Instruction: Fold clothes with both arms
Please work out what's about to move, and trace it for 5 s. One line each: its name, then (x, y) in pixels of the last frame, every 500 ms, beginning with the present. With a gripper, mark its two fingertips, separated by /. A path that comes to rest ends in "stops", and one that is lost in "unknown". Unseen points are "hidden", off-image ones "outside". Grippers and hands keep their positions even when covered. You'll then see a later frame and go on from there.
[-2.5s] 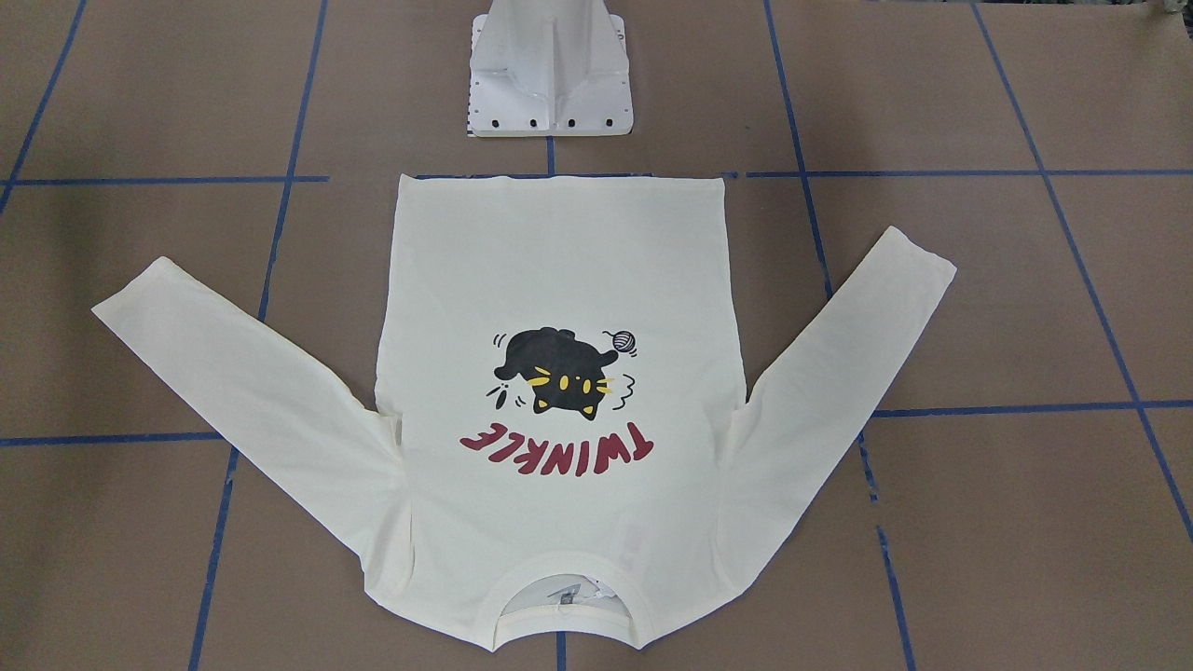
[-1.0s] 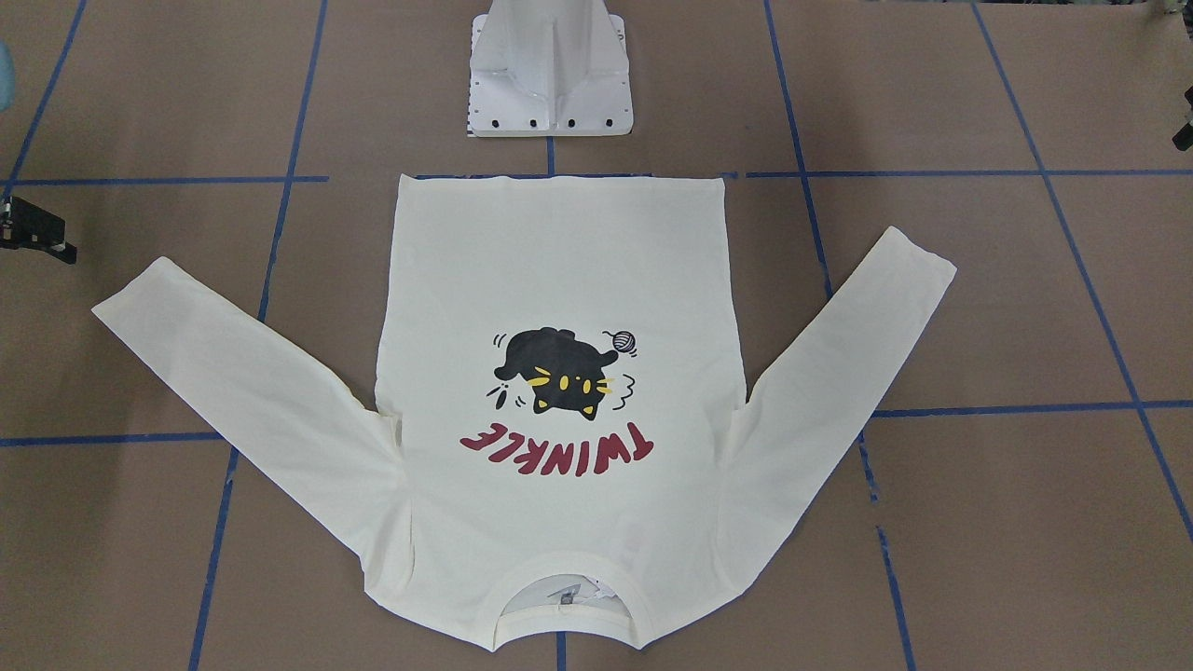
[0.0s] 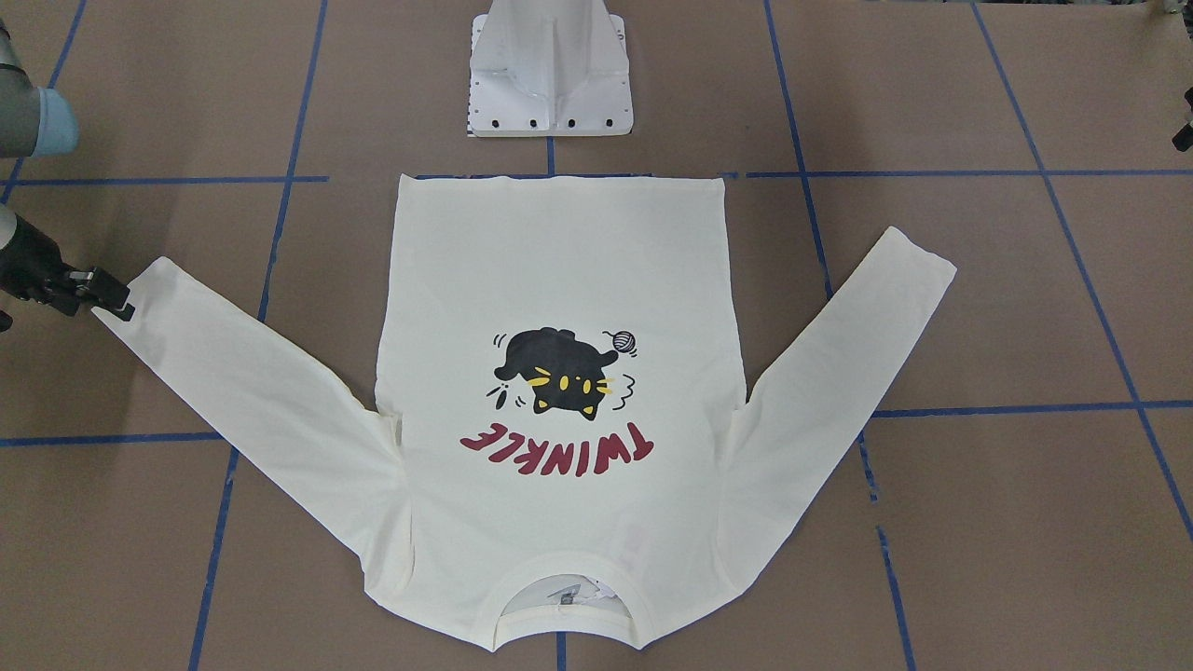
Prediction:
cream long-sleeve shirt: (554, 406) (554, 406) (555, 406) (563, 408) (576, 412) (586, 414) stops
robot's left gripper: outside/(1177, 148) outside/(1177, 148) outside/(1177, 148) outside/(1176, 148) outside/(1171, 149) outside/(1166, 149) outside/(1153, 154) (1101, 234)/(1046, 230) (1009, 274)/(959, 278) (975, 273)/(932, 278) (958, 272)/(929, 276)
robot's right gripper: (129, 317)/(76, 312) (121, 318)/(86, 315) (108, 303)/(107, 303) (183, 305)/(182, 305) (433, 318)/(432, 318) (676, 310)/(674, 310) (743, 325)/(707, 323) (664, 321)/(603, 316) (532, 315)/(476, 310) (508, 309)/(452, 304) (507, 308)/(452, 303)

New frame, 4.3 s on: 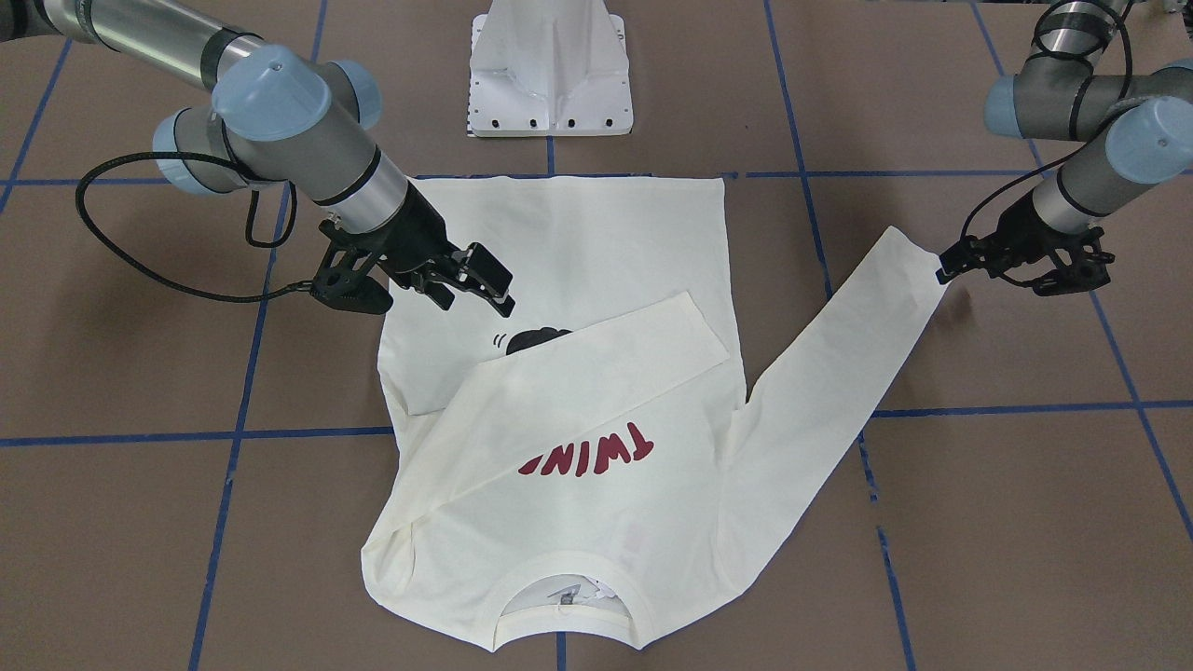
cream long-sleeve shirt: (589, 414) (589, 414) (589, 414) (583, 415) (577, 417) (571, 417) (566, 416) stops
robot's left gripper: (986, 274)/(939, 279) (966, 271)/(928, 276) (957, 272)/(932, 275) (936, 268)/(935, 268) (795, 242)/(794, 242) (541, 327)/(540, 327) (413, 344)/(410, 344) (522, 288)/(461, 282) (670, 282)/(610, 275) (694, 287)/(635, 282) (695, 288)/(636, 284)
robot's right gripper: (509, 311)/(453, 305) (508, 308)/(452, 303) (507, 308)/(452, 303) (506, 306)/(450, 302) (415, 315)/(362, 308) (231, 285)/(178, 286) (203, 267)/(151, 269) (273, 262)/(220, 264) (418, 219)/(370, 212) (437, 184)/(410, 175) (423, 183)/(398, 174)

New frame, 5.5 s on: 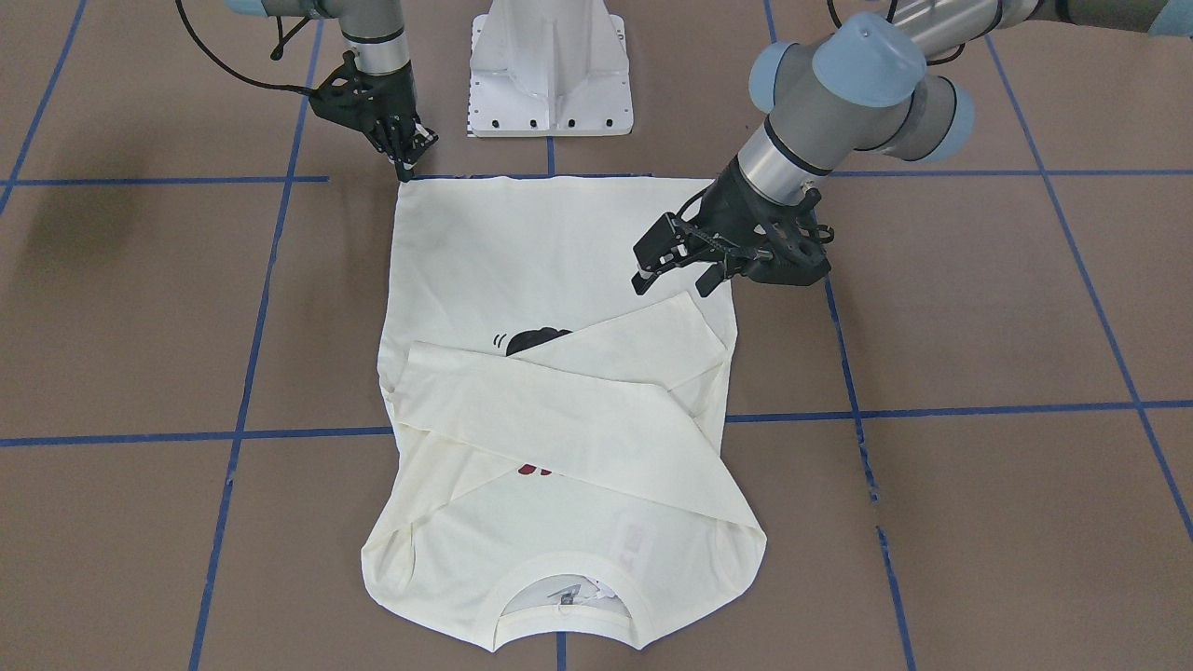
cream long-sleeve shirt: (561, 416) (561, 416) (561, 416) (561, 416) (561, 416) (561, 416) (561, 407) (559, 368) (558, 329) (557, 336) (561, 364)
robot's left gripper: (697, 292)/(638, 288) (708, 274)/(651, 279) (748, 201)/(701, 215) (749, 176)/(711, 194) (741, 176)/(710, 190) (729, 173)/(704, 184) (718, 183)/(717, 183) (712, 173)/(712, 173) (689, 83)/(689, 84) (683, 106)/(683, 106) (722, 259)/(721, 259)
robot's right gripper: (406, 182)/(406, 182) (405, 180)/(405, 180) (411, 169)/(410, 169) (411, 168)/(410, 168) (410, 168)/(410, 168) (410, 169)/(410, 169) (410, 169)/(410, 169) (410, 165)/(410, 165) (392, 104)/(392, 104) (382, 111)/(381, 111) (388, 258)/(387, 257)

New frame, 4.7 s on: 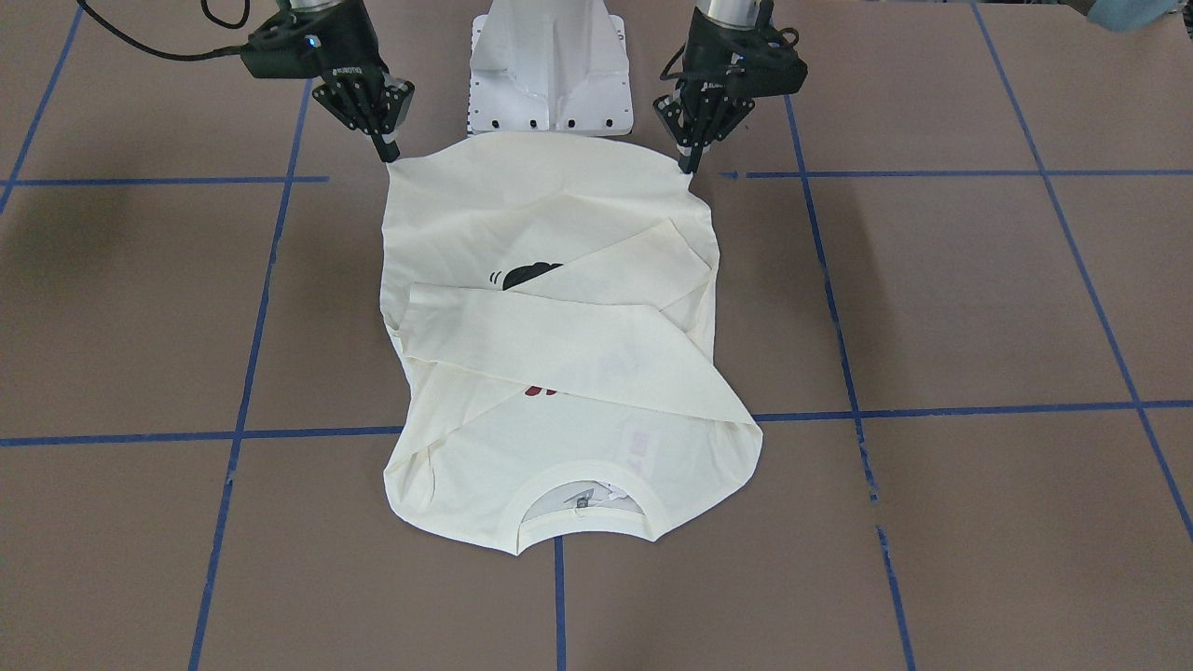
cream long-sleeve shirt: (557, 345) (563, 375) (567, 397) (571, 414) (572, 419) (572, 419) (572, 419) (572, 419) (572, 419) (556, 408) (531, 386)
robot's left gripper: (686, 165)/(686, 166) (732, 302)/(732, 302) (757, 403)/(756, 403) (783, 457)/(783, 457) (781, 458)/(765, 462) (800, 396)/(757, 401) (812, 379)/(770, 383) (836, 393)/(792, 397) (851, 399)/(806, 402) (858, 402)/(813, 406) (846, 395)/(801, 397)
robot's right gripper: (392, 160)/(391, 160) (377, 305)/(376, 305) (378, 420)/(378, 420) (378, 474)/(378, 474) (392, 479)/(390, 478) (387, 399)/(351, 390) (394, 326)/(356, 307) (405, 317)/(369, 298) (410, 321)/(375, 304) (408, 322)/(394, 315) (378, 249)/(376, 249)

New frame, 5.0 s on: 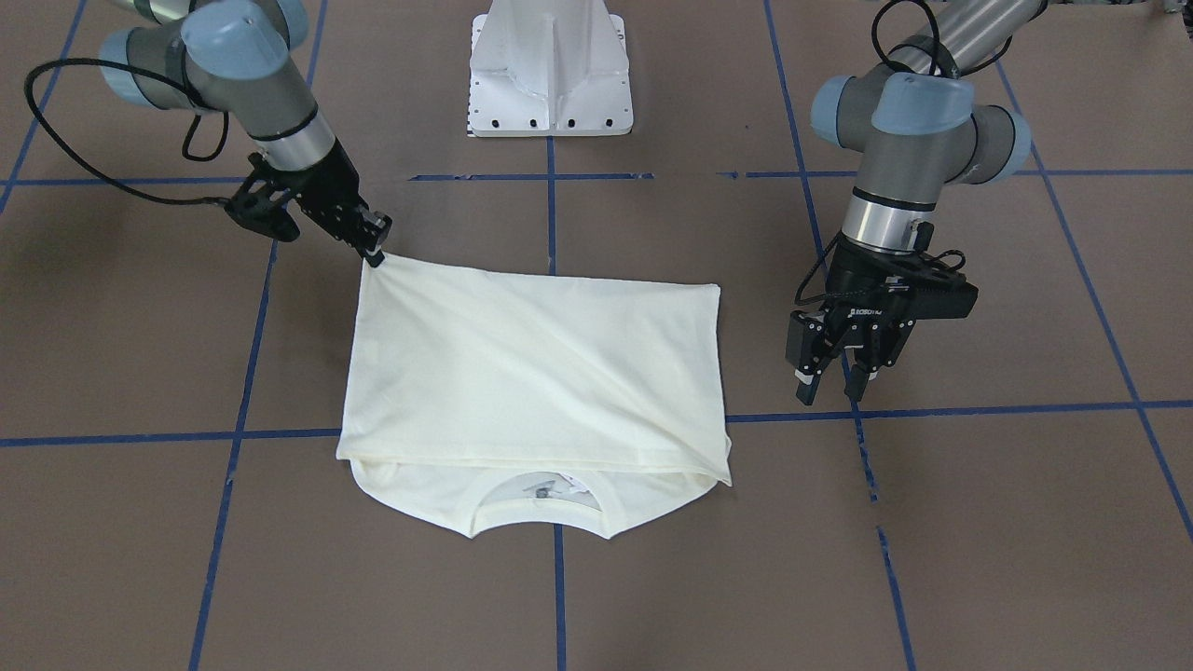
cream long-sleeve shirt: (535, 393) (486, 310) (455, 255) (455, 255) (455, 255) (471, 263) (490, 273) (515, 327) (533, 366) (541, 375) (541, 375)
robot's left gripper: (850, 398)/(805, 400) (777, 316)/(735, 309) (728, 235)/(691, 232) (676, 241)/(641, 247) (650, 257)/(618, 263) (643, 259)/(622, 265) (648, 269)/(647, 269) (669, 395)/(668, 395) (666, 483)/(661, 485) (683, 415)/(647, 420) (693, 401)/(656, 406)
robot's right gripper: (379, 264)/(377, 264) (397, 86)/(394, 86) (410, 94)/(368, 91) (395, 174)/(345, 166) (391, 192)/(341, 182) (388, 201)/(339, 189) (386, 205)/(337, 192) (398, 202)/(349, 191) (417, 200)/(367, 190) (456, 198)/(410, 187) (482, 217)/(438, 203)

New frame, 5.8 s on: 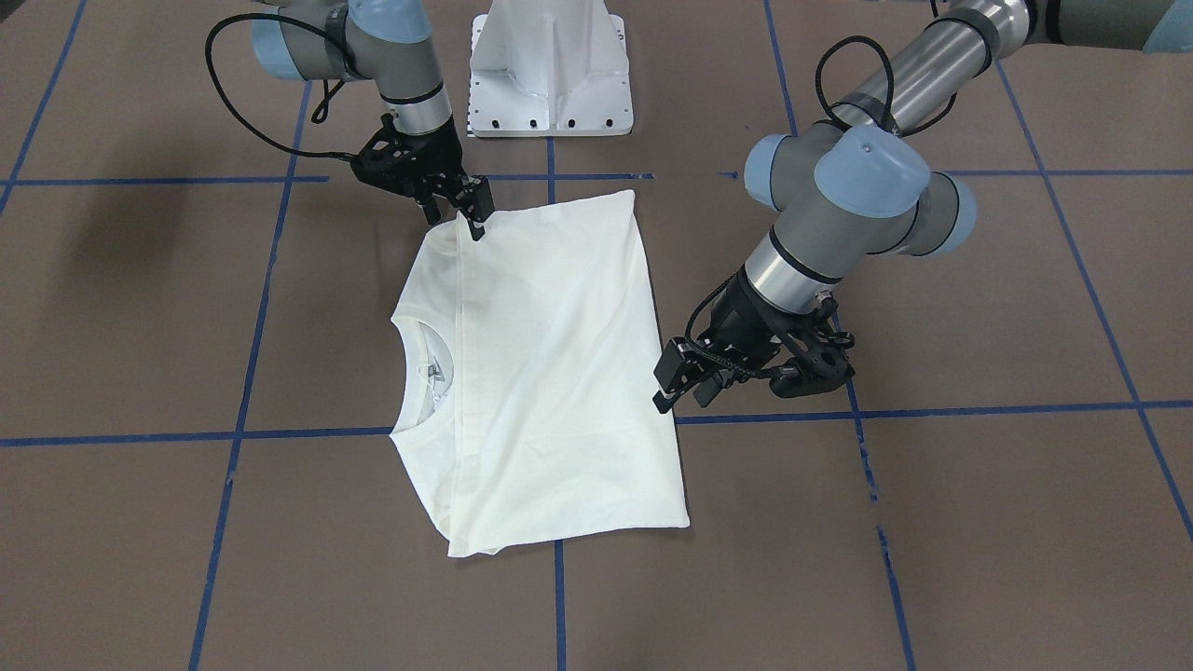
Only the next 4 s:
robot's left gripper: (697, 401)/(660, 406) (700, 401)/(663, 405) (701, 400)/(664, 405) (704, 393)/(667, 398) (713, 315)/(681, 318) (669, 220)/(644, 226) (644, 192)/(620, 198) (640, 198)/(621, 203) (627, 198)/(626, 198)
robot's right gripper: (477, 239)/(436, 225) (478, 235)/(441, 222) (472, 233)/(450, 225) (462, 227)/(461, 227) (461, 209)/(461, 209) (460, 202)/(459, 202) stops

